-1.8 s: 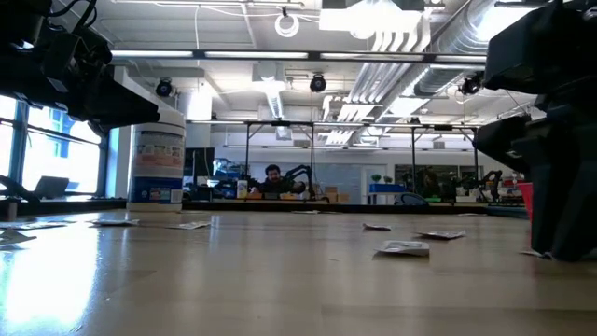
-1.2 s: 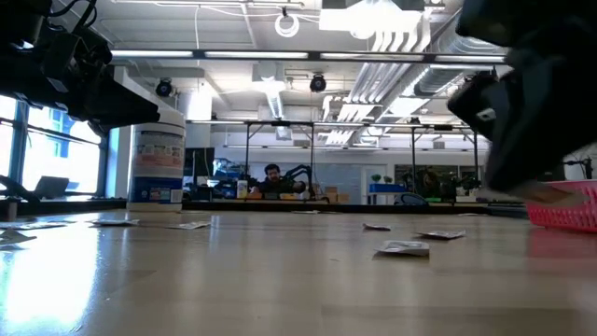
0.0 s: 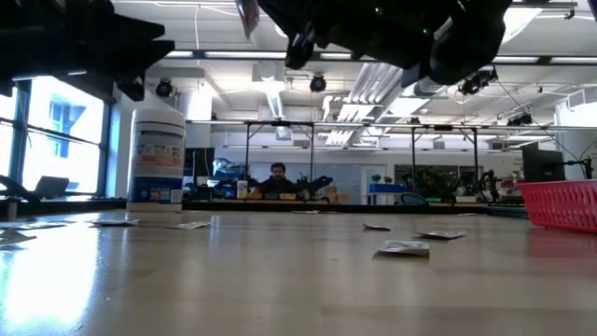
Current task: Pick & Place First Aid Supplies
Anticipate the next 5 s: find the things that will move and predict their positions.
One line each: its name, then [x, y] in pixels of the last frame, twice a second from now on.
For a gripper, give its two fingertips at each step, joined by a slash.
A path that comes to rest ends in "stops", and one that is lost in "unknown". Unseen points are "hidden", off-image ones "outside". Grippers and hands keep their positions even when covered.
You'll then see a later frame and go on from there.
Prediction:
robot's left gripper: [175, 48]/[166, 34] [243, 6]/outside outside outside [170, 21]/[170, 21] outside outside outside outside [52, 178]/[49, 174] [18, 215]/outside
robot's right gripper: outside outside outside outside outside outside/[237, 7] outside/[237, 5] outside/[237, 10] outside/[237, 12] outside/[236, 16] [243, 7]/[238, 23]

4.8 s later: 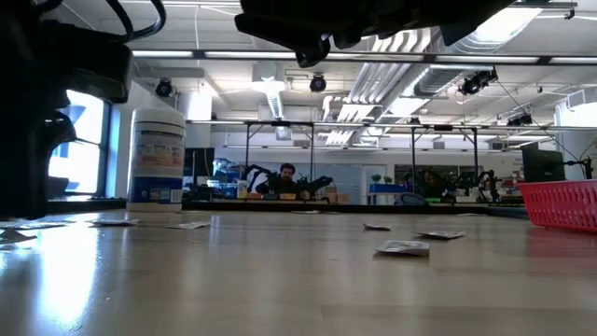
robot's left gripper: [33, 212]/[21, 211] [29, 214]/[5, 215] [19, 236]/outside [4, 236]/[1, 237] outside outside outside outside [81, 159]/[86, 162] [60, 198]/[55, 201] [81, 209]/[71, 209]
robot's right gripper: [242, 4]/[237, 20] [243, 13]/[239, 28] [245, 19]/[240, 34] [245, 19]/[240, 34] [245, 20]/[240, 34] [249, 32]/[244, 46] [247, 31]/[242, 44] [246, 31]/[242, 44] [246, 29]/[242, 44] [246, 37]/[242, 50] [249, 44]/[245, 57]

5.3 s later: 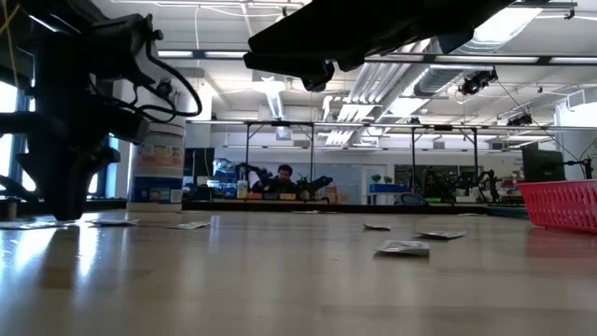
flat white first aid packet: [43, 225] [43, 225] [51, 224] [54, 183] [27, 149] hidden hidden hidden hidden hidden hidden
small white first aid packet: [115, 222] [115, 222] [115, 222] [127, 223] stops
robot's left gripper: [76, 215]/[66, 216] [73, 222]/[64, 222] [80, 215]/[80, 215] [92, 184]/[92, 184] outside outside outside [57, 59]/[50, 50] [152, 99]/[155, 100] [148, 115]/[149, 116] [147, 115]/[149, 116]
robot's right gripper: [250, 46]/[246, 59] [250, 46]/[246, 59] [250, 46]/[246, 59] [251, 49]/[247, 62] [253, 54]/[249, 67] [253, 53]/[249, 67] [251, 50]/[247, 64] [240, 35]/[240, 49] [244, 129]/[252, 133] [205, 212]/[218, 213] [197, 235]/[208, 233]

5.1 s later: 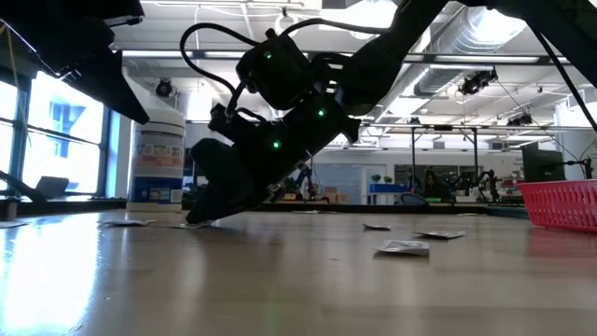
white packet with orange print: [192, 225] [198, 224] [191, 186] [174, 124] [170, 108] [166, 106] [163, 105] hidden hidden hidden hidden
robot's left gripper: [148, 114]/[150, 116] [153, 114]/[155, 115] [151, 145]/[145, 144] [166, 132]/[162, 131] [176, 117]/[170, 114] [175, 115]/[174, 115] [163, 102]/[163, 102] outside outside outside outside
robot's right gripper: [199, 236]/[208, 234] [204, 229]/[206, 228] [185, 163]/[185, 162] [169, 101]/[169, 101] [163, 88]/[164, 88] [161, 79]/[165, 79] [192, 18]/[209, 19] [238, 97]/[248, 93] [232, 97]/[242, 94] [229, 93]/[237, 90] [261, 105]/[262, 99]

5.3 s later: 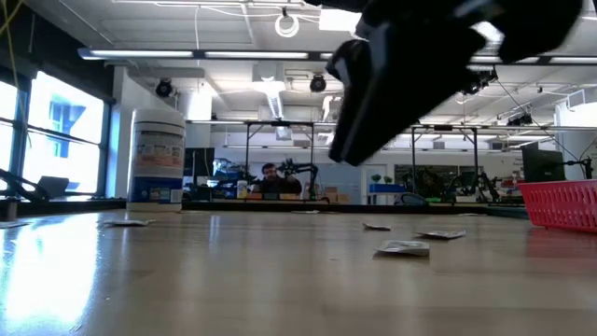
white packet with black text: [404, 248] [404, 248] [404, 248] [406, 249] [409, 250] [399, 236] [352, 156] [309, 95] [282, 83] [266, 88] [239, 80]
robot's left gripper: outside outside outside outside [13, 2]/outside [107, 54]/[96, 42] [228, 103]/[223, 101] [268, 101]/[263, 98] [291, 93]/[284, 94] [285, 98]/[284, 98] [215, 43]/[215, 43]
robot's right gripper: [352, 164]/[338, 160] [398, 236]/[370, 223] [393, 235]/[366, 223] [423, 247]/[396, 233] [422, 282]/[406, 270] [399, 252]/[398, 251] [349, 112]/[349, 113] [318, 69]/[318, 70] [276, 32]/[275, 33] [273, 38]/[272, 40] outside

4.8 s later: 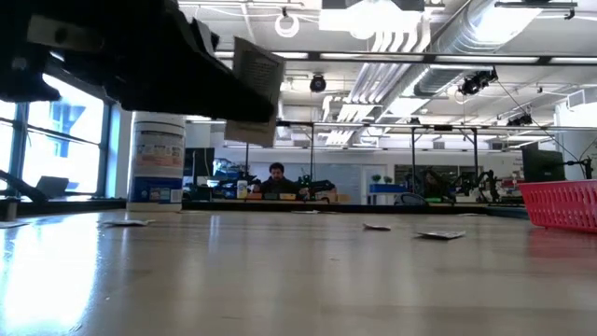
small white first aid packet: [441, 235] [441, 235] [441, 235] [441, 235] [441, 235] [441, 235] [439, 235] [433, 234] [411, 226] [389, 226] [373, 241]
robot's left gripper: [265, 107]/[265, 107] outside outside outside outside outside [191, 58]/[194, 57] [193, 60]/[196, 60] [229, 70]/[236, 72] [282, 147]/[288, 155] [337, 205]/[345, 215]
robot's right gripper: outside outside outside outside [395, 117]/[387, 119] [416, 211]/[413, 206] [425, 238]/[420, 231] [418, 239]/[417, 237] [399, 222]/[399, 222] [365, 150]/[365, 150] [388, 187]/[386, 186]

